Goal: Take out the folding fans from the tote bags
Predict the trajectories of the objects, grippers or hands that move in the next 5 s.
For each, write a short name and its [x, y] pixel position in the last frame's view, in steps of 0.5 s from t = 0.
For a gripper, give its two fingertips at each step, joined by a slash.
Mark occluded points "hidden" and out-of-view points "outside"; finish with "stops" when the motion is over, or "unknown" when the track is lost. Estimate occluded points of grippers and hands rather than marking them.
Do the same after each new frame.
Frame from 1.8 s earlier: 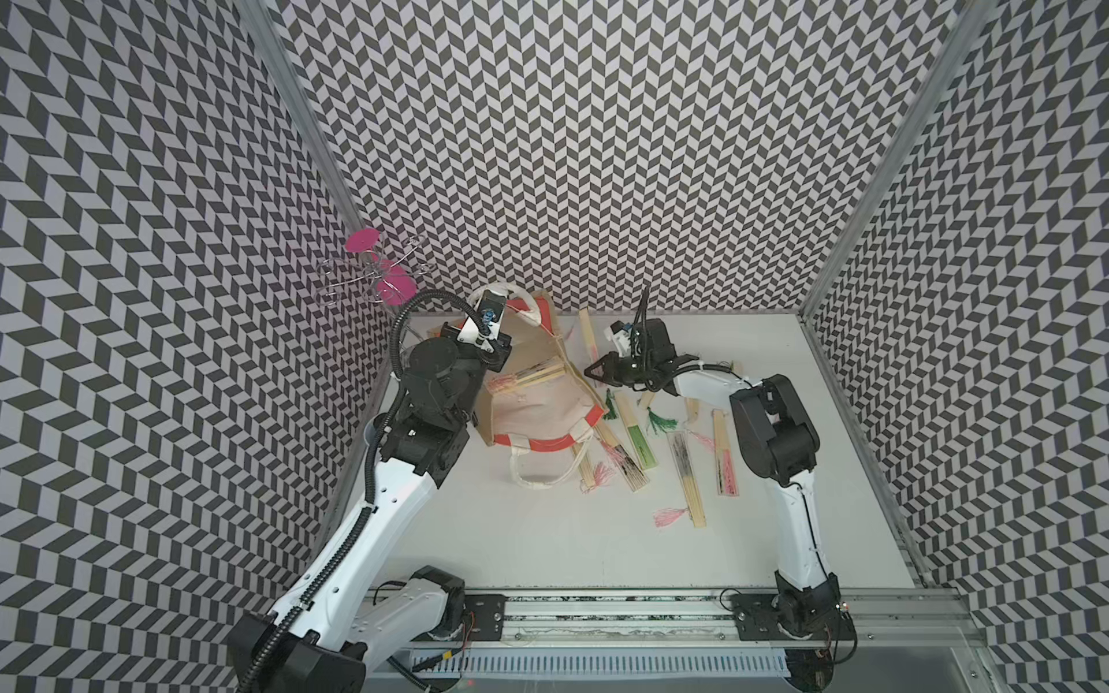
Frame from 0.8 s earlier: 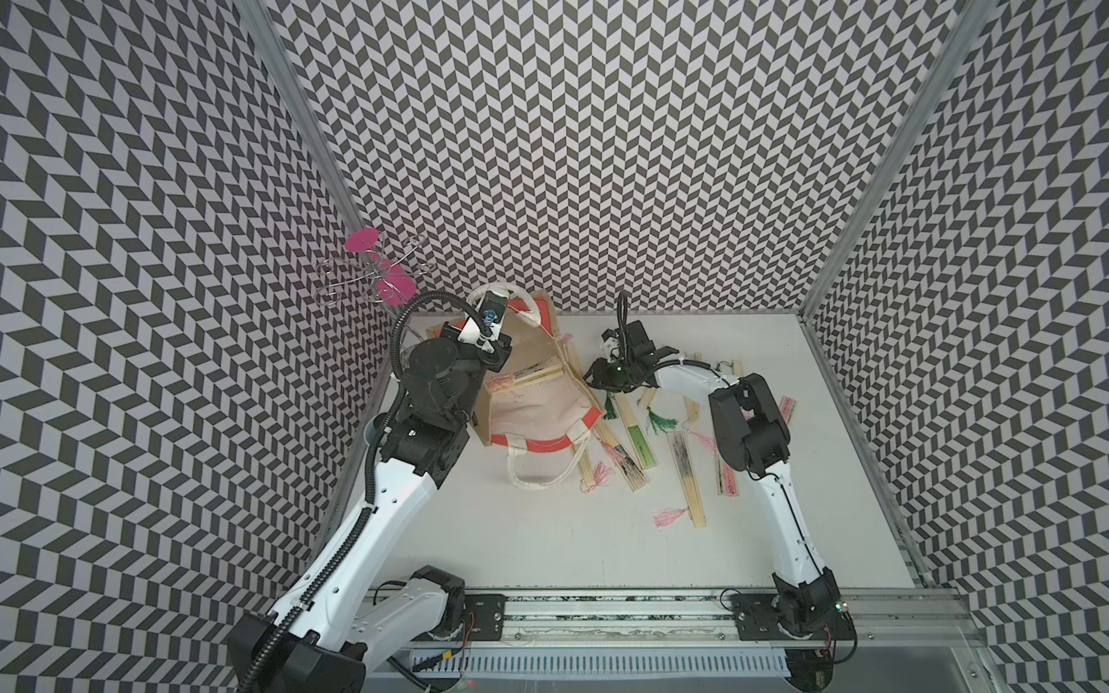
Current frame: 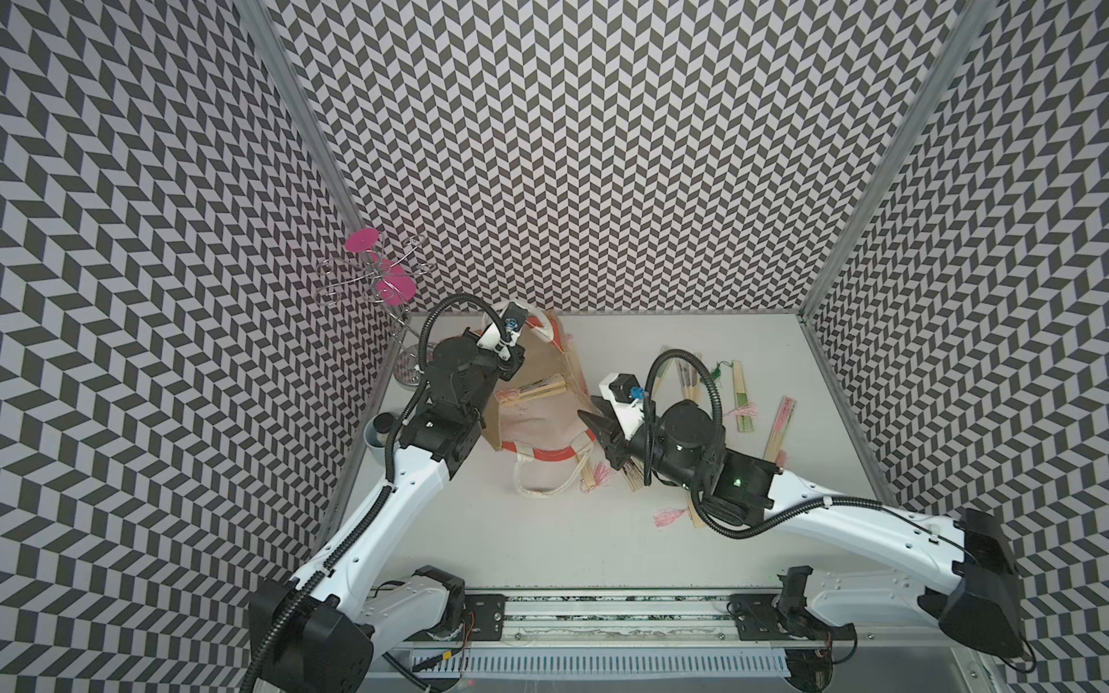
red and burlap tote bag: [537, 388] [535, 390] [536, 387] [537, 385] [537, 380] [536, 372] [535, 372] [543, 387] [540, 377] [535, 357] [535, 355]
left gripper: [522, 333]/[527, 336] [525, 334]/[530, 338] [529, 338]/[533, 342] [533, 342]/[537, 346] [536, 343]/[539, 346] [539, 342]/[543, 345] [541, 340]/[544, 344] [544, 342]/[547, 345] [548, 341]/[551, 344] [554, 346]/[558, 350] [559, 371]/[561, 374]
right gripper: [579, 412]/[593, 398] [548, 437]/[561, 424] [541, 419]/[554, 410] [535, 402]/[547, 395] [532, 393]/[544, 386] [530, 385]/[542, 378] [533, 381]/[546, 374] [544, 382]/[556, 375] [545, 377]/[557, 370] [546, 372]/[558, 366] [543, 394]/[555, 387]

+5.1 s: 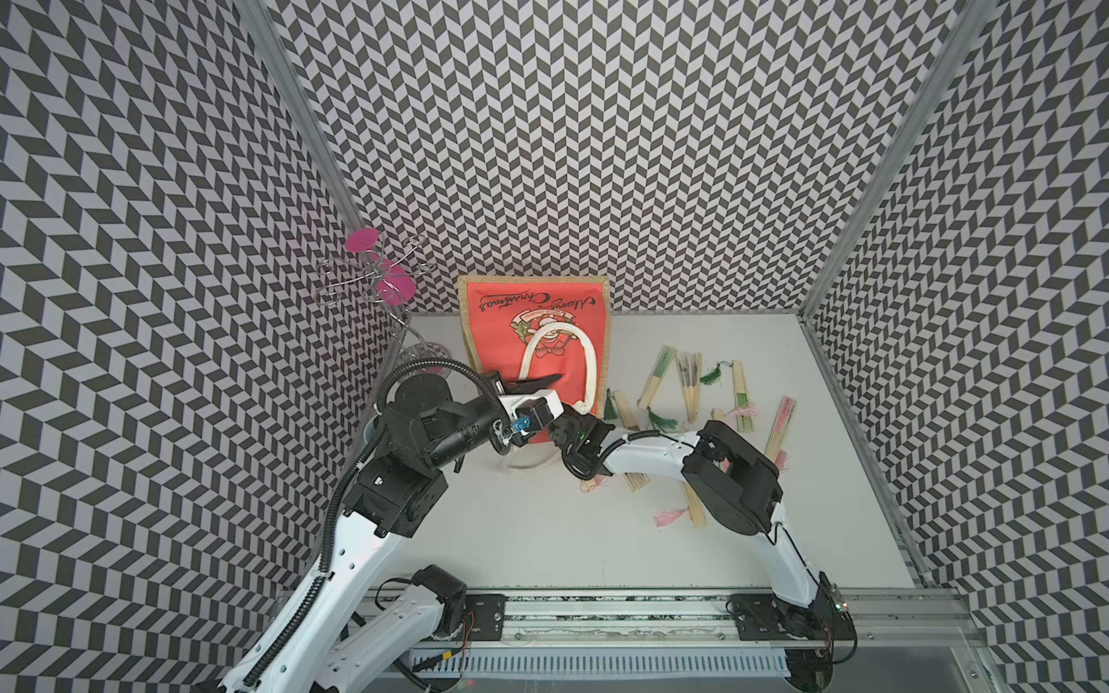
red and burlap tote bag: [535, 355] [539, 369] [538, 370] [533, 363] [541, 352] [554, 352] [547, 357] [542, 365] [540, 346] [552, 342] [569, 357]
left gripper: [560, 374]/[561, 378] [554, 352]/[558, 355] [551, 344]/[554, 348] [556, 343]/[559, 347] [572, 362]/[575, 367] [590, 387]/[591, 392] [579, 394]/[581, 397] [570, 353]/[574, 356] [570, 347]/[573, 351] [565, 354]/[569, 358] [554, 375]/[558, 378]
right gripper: [542, 397]/[554, 390] [549, 381]/[561, 374] [544, 377]/[556, 371] [540, 376]/[552, 369] [545, 383]/[557, 376] [553, 396]/[565, 389] [557, 399]/[569, 392] [559, 375]/[571, 368] [555, 372]/[567, 365] [564, 378]/[572, 370] [581, 384]/[589, 375]

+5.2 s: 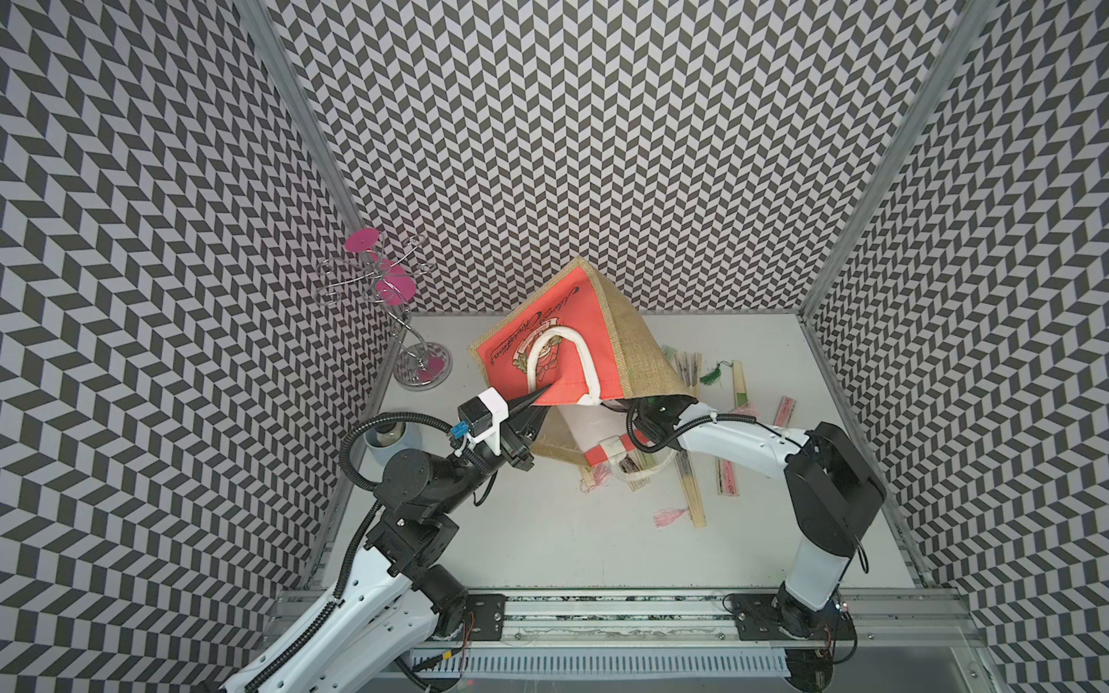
red and burlap tote bag: [577, 364] [589, 355] [587, 355] [573, 364] [558, 372] [554, 378] [499, 405] [508, 407] [520, 405] stops
pink folding fan: hidden hidden hidden hidden [570, 357] [577, 390] [587, 383] [726, 317] [768, 437] [765, 450] [757, 453]
left gripper: [549, 385]/[553, 388] [542, 359]/[546, 362] [534, 359]/[537, 362] [516, 353]/[520, 356] [497, 348]/[502, 350] [483, 340]/[489, 341] [480, 348]/[485, 350] [466, 350]/[471, 352] stops
right gripper: [589, 386]/[596, 378] [593, 379]/[600, 372] [591, 379]/[598, 372] [568, 381]/[575, 375] [546, 383]/[553, 378] [556, 419]/[563, 414] [565, 412]/[572, 407] [700, 346]/[709, 341] [756, 444]/[766, 447] [754, 454]/[766, 458] [748, 457]/[761, 459]

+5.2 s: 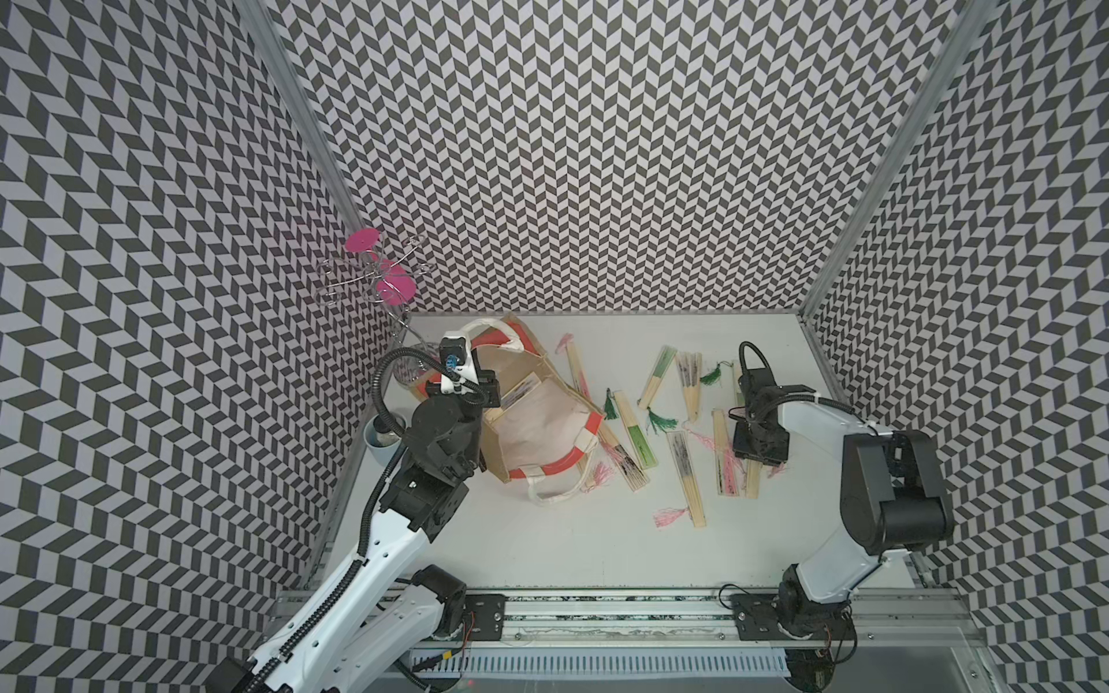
right gripper: [745, 457]/[759, 459] [751, 455]/[762, 459] [747, 465]/[759, 474] [751, 469]/[762, 480] [758, 464]/[767, 473] [771, 434]/[779, 442] [770, 412]/[779, 421] [745, 396]/[754, 405] [715, 374]/[721, 388] [641, 394]/[648, 398] [545, 435]/[557, 424]

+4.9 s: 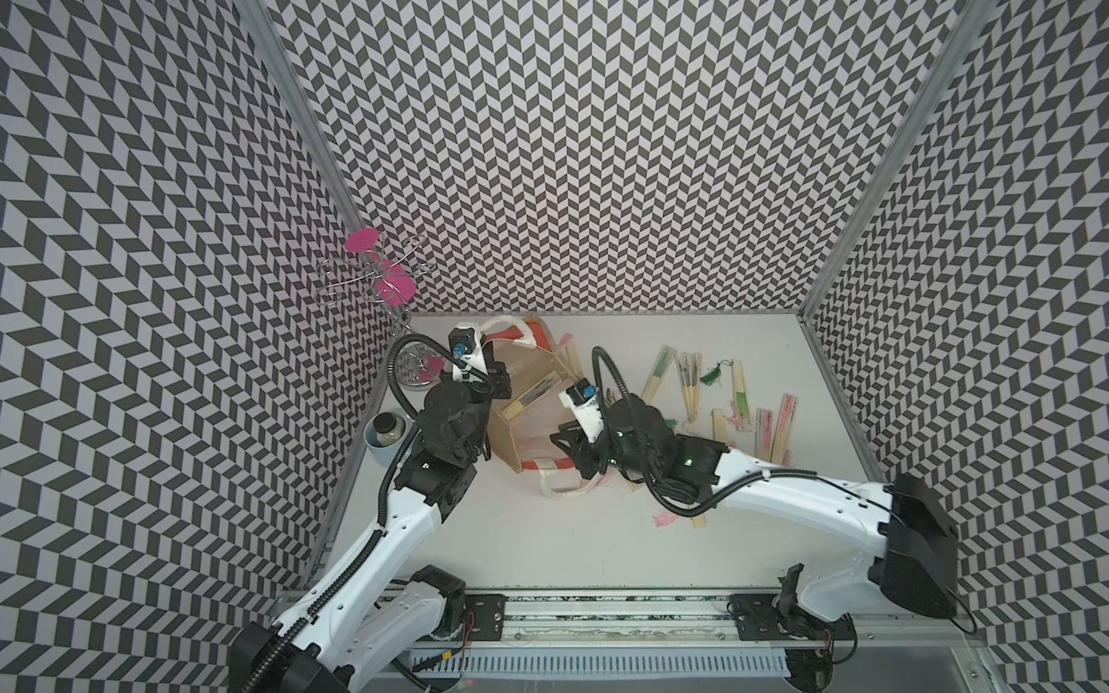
red and burlap tote bag: [537, 400] [540, 396] [532, 384] [540, 376] [545, 367] [551, 363] [556, 358] [560, 369] [548, 377] [530, 374] [515, 370]
bamboo fan with dark folds: [529, 397] [532, 397] hidden hidden hidden hidden hidden hidden [548, 368] [594, 349] [641, 340]
left gripper: [485, 345]/[490, 346] [481, 357]/[486, 358] [472, 398]/[477, 401] [489, 427]/[492, 431] [508, 430]/[511, 433] [509, 417]/[512, 420] [501, 390]/[505, 393] [490, 367]/[494, 370] [470, 349]/[475, 353] [458, 330]/[463, 334] [448, 316]/[453, 321]
right gripper: [551, 438]/[563, 426] [525, 421]/[537, 411] [533, 399]/[540, 390] [563, 397]/[570, 389] [574, 393]/[581, 384] [576, 389]/[583, 380] [567, 385]/[574, 377] [542, 390]/[549, 384] [538, 390]/[546, 385] [578, 366]/[586, 361] [621, 352]/[630, 347]

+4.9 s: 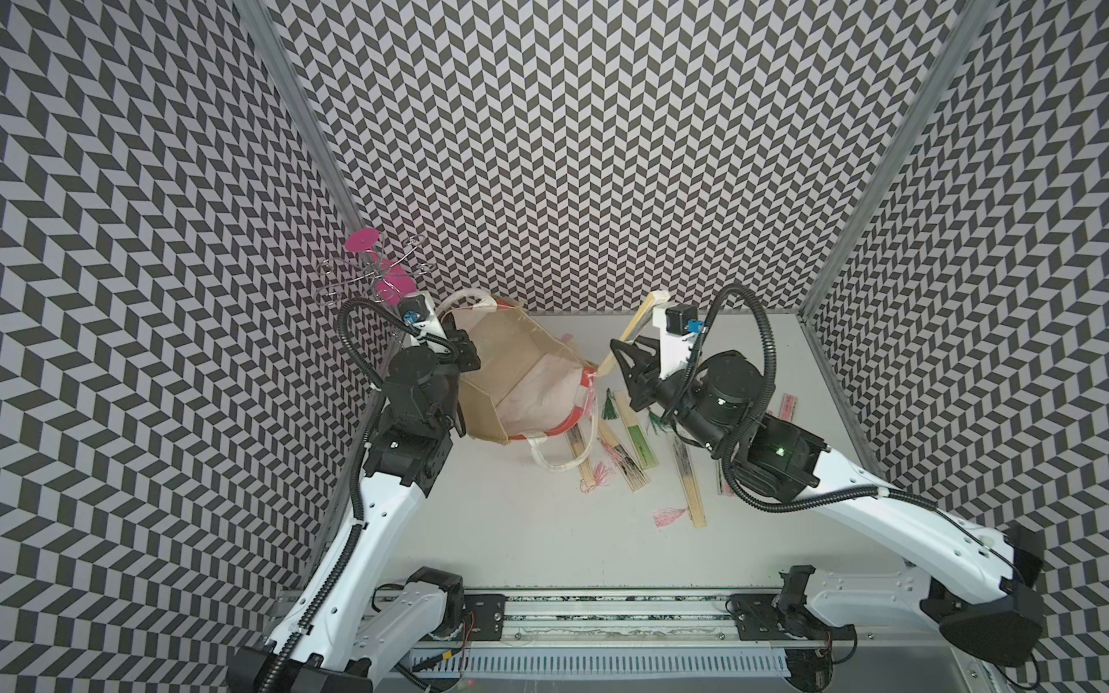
bamboo fan with dark folds: [631, 334] [680, 365] [666, 397] [626, 474] [602, 510] [581, 503] stops
left gripper: [449, 315]/[454, 319] [444, 321]/[451, 329] [453, 342]/[459, 349] [451, 331]/[463, 346] [434, 307]/[455, 335] [422, 308]/[446, 343] [436, 337]/[460, 367] [459, 393]/[489, 400] [452, 420]/[487, 412] [422, 413]/[461, 405] [423, 418]/[464, 409]
right gripper: [610, 346]/[619, 341] [665, 374]/[673, 370] [655, 406]/[665, 402] [617, 476]/[628, 471] [587, 514]/[600, 506] [570, 511]/[583, 499] [600, 491]/[612, 474] [679, 441]/[691, 417] [735, 415]/[752, 387] [752, 421]/[778, 393] [757, 418]/[785, 392]

